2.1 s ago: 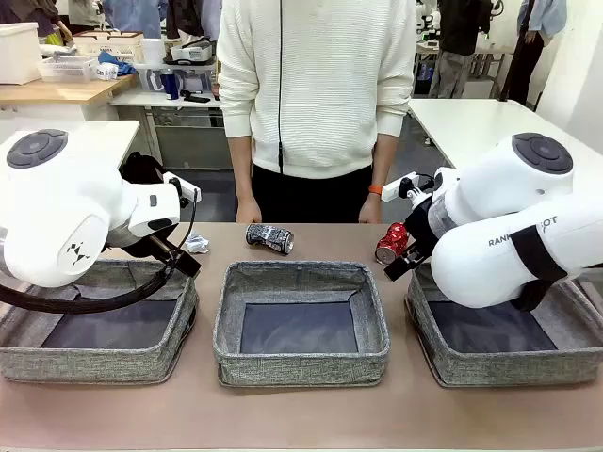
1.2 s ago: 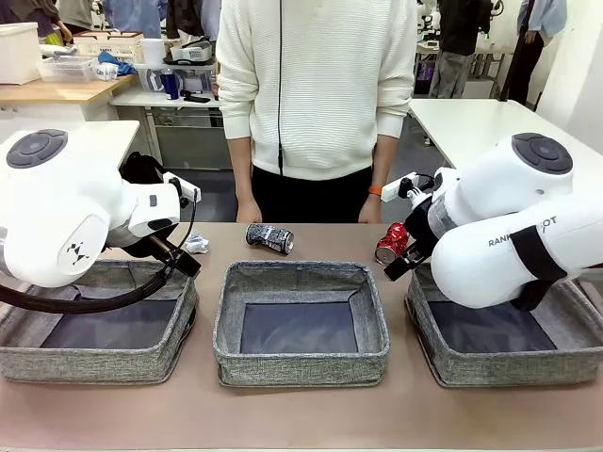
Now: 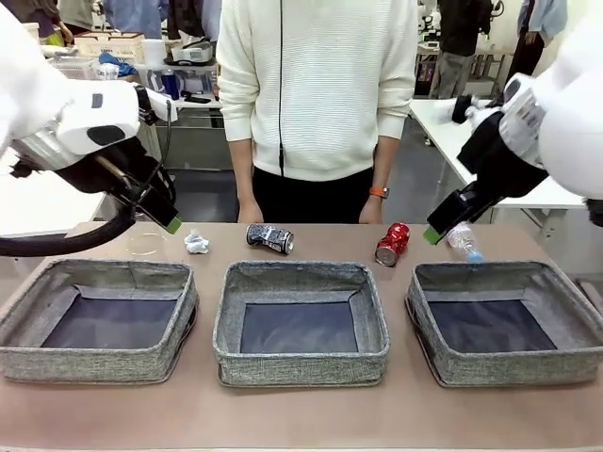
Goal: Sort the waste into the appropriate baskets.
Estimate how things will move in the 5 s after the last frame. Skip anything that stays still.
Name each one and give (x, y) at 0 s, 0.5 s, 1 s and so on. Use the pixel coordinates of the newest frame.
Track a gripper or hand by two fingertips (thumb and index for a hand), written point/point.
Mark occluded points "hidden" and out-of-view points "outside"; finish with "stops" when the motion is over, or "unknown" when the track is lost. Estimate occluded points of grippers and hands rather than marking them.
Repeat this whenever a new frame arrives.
hand on the right: (361, 233)/(367, 246) (360, 233)/(367, 246) (359, 233)/(365, 246) (357, 233)/(364, 246) (350, 198)/(359, 216) (348, 176)/(375, 200) (350, 174)/(385, 200) stops
robot's left gripper: (171, 226)/(135, 202) (129, 235)/(123, 238) (33, 170)/(56, 216) outside outside stops
robot's right gripper: (469, 215)/(431, 233) (468, 257)/(452, 244) (551, 233)/(561, 172) outside outside outside outside outside (562, 230)/(544, 181) (442, 244)/(407, 210) (442, 243)/(406, 209)

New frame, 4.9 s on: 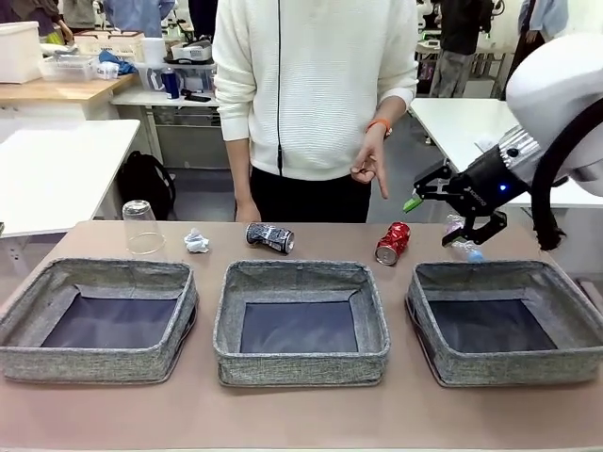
crushed red can: (392, 244) (392, 244) (392, 244) (392, 244) (392, 244) (393, 244) (395, 246) (395, 246) (412, 229) (439, 217) (437, 254)
hand on the left: (260, 233)/(253, 246) (260, 234)/(253, 247) (259, 234)/(252, 247) (259, 234)/(252, 247) (259, 234)/(252, 247) (259, 234)/(252, 248) (259, 234)/(251, 248) (258, 234)/(251, 248) (258, 234)/(250, 248) (253, 236)/(245, 249) (237, 238)/(229, 251)
hand on the right: (352, 170)/(386, 198) (352, 171)/(386, 199) (351, 170)/(384, 198) (351, 170)/(384, 197) (351, 171)/(384, 198) (351, 171)/(384, 199) (351, 171)/(383, 199) (351, 171)/(383, 198) (347, 173)/(359, 192) (342, 214)/(346, 225) (346, 232)/(353, 244)
robot's right gripper: (441, 243)/(406, 209) (440, 247)/(402, 221) (433, 243)/(396, 225) (421, 248)/(386, 233) (409, 253)/(375, 239) (400, 253)/(381, 245) (400, 255)/(380, 247) (398, 254)/(383, 248) (407, 247)/(392, 240) (441, 230)/(423, 217) (444, 268)/(420, 258)

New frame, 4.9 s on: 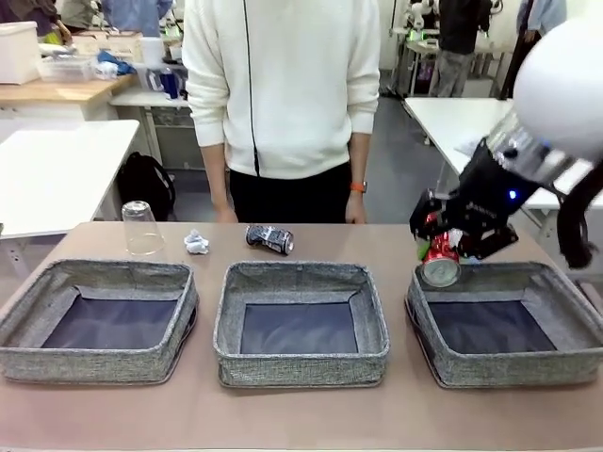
crushed red can: (439, 250) (427, 266) (350, 210) (308, 148) (302, 92) (299, 83) (296, 74) stops
hand on the left: (237, 237)/(230, 250) (233, 239)/(227, 252) (233, 238)/(227, 251) (246, 237)/(239, 250) (266, 235)/(258, 249) (256, 236)/(248, 250) (246, 237)/(238, 250) (248, 237)/(241, 250) (251, 236)/(243, 250) stops
hand on the right: (347, 232)/(354, 243) (343, 235)/(350, 247) (341, 234)/(348, 246) (353, 234)/(359, 246) (372, 234)/(377, 248) (364, 234)/(368, 249) (355, 235)/(360, 250) (349, 227)/(355, 238) (343, 218)/(350, 226) (368, 208)/(392, 222) (394, 197)/(434, 217)
robot's right gripper: (443, 267)/(419, 257) (444, 281)/(420, 270) (340, 229)/(313, 222) (315, 167)/(281, 162) (317, 111)/(280, 107) (313, 90)/(275, 86) stops

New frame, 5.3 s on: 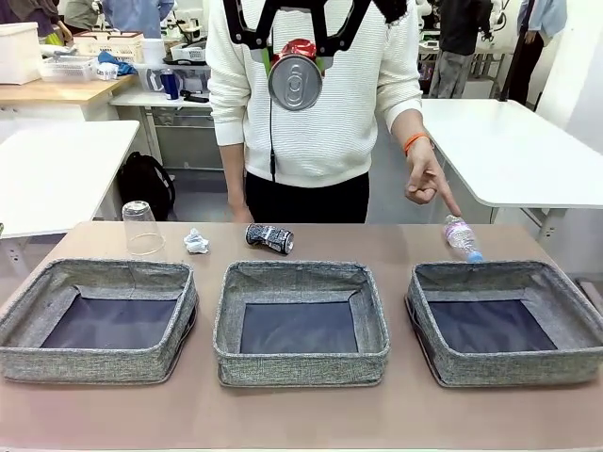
crushed red can: (296, 74) (350, 103) (482, 216) (547, 324) (523, 301) (504, 303) (472, 320) (467, 315) stops
hand on the left: (253, 233)/(246, 247) (254, 233)/(246, 247) (254, 233)/(247, 247) (254, 233)/(246, 247) (253, 234)/(245, 248) (253, 234)/(245, 248) (253, 234)/(245, 248) (249, 235)/(242, 248) (238, 237)/(231, 250) stops
hand on the right: (409, 190)/(459, 215) (410, 192)/(459, 217) (410, 193)/(458, 220) (409, 194)/(457, 221) (408, 195)/(456, 222) (408, 195)/(456, 223) (407, 195)/(453, 223) (368, 198)/(389, 216) (345, 221)/(351, 234) (345, 237)/(352, 250) (343, 237)/(349, 250)
robot's right gripper: (312, 91)/(275, 88) (356, 108)/(319, 106) (536, 244)/(501, 246) (562, 346)/(530, 337) (532, 319)/(505, 306) (540, 311)/(489, 285) (538, 300)/(486, 270) (504, 269)/(461, 225) (485, 172)/(489, 105) (485, 173)/(498, 107) (489, 168)/(500, 102)

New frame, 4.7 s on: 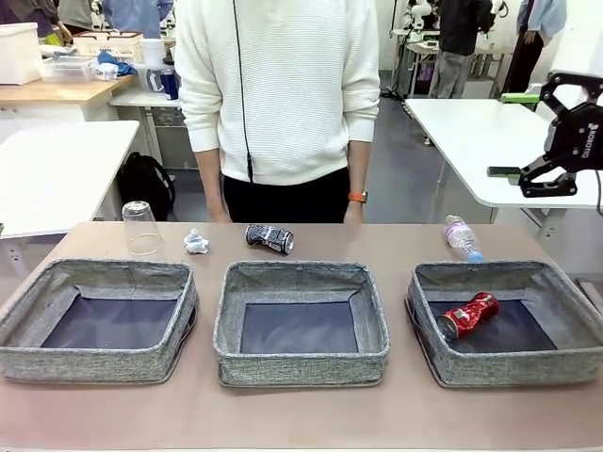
hand on the left: (231, 238)/(224, 251) (235, 237)/(228, 250) (250, 232)/(242, 245) (253, 218)/(248, 222) (222, 202)/(203, 208) (191, 185)/(158, 194) (193, 185)/(160, 195) (194, 185)/(162, 195) stops
hand on the right: (344, 237)/(351, 250) (342, 237)/(349, 250) (351, 235)/(356, 250) (352, 235)/(358, 250) stops
robot's left gripper: outside outside outside outside outside outside (34, 163)/(49, 190) (101, 166)/(96, 168) (99, 171)/(97, 169) (94, 217)/(95, 202) (110, 230)/(110, 210)

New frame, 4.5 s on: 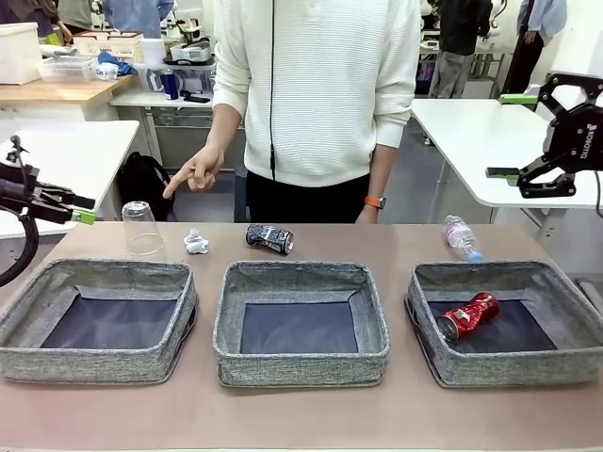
clear plastic cup: (142, 228) (142, 228) (142, 228) (142, 228) (147, 229) (151, 230) (149, 226) (144, 218) (106, 211) (68, 204) (60, 199)
hand on the left: (195, 186)/(165, 197) (196, 186)/(166, 198) (196, 187)/(167, 199) (197, 187)/(168, 200) (198, 188)/(168, 201) (198, 188)/(168, 202) (198, 188)/(168, 202) (197, 188)/(168, 202) (212, 209)/(192, 222) (227, 230)/(216, 243) (233, 238)/(226, 251)
hand on the right: (356, 235)/(361, 250) (357, 235)/(361, 249) (357, 235)/(362, 249) (358, 234)/(363, 249) (358, 235)/(363, 249) (358, 235)/(363, 250) (358, 235)/(362, 250) (357, 235)/(362, 250) (350, 236)/(356, 250) (344, 236)/(350, 250) (342, 236)/(348, 250)
robot's left gripper: (94, 217)/(95, 202) (110, 230)/(110, 210) (123, 231)/(122, 212) (139, 232)/(137, 217) (155, 232)/(154, 218) (158, 230)/(157, 220) (158, 230)/(158, 221) (152, 220)/(152, 215) (102, 153)/(98, 151) (75, 193)/(65, 193) (103, 188)/(93, 191)

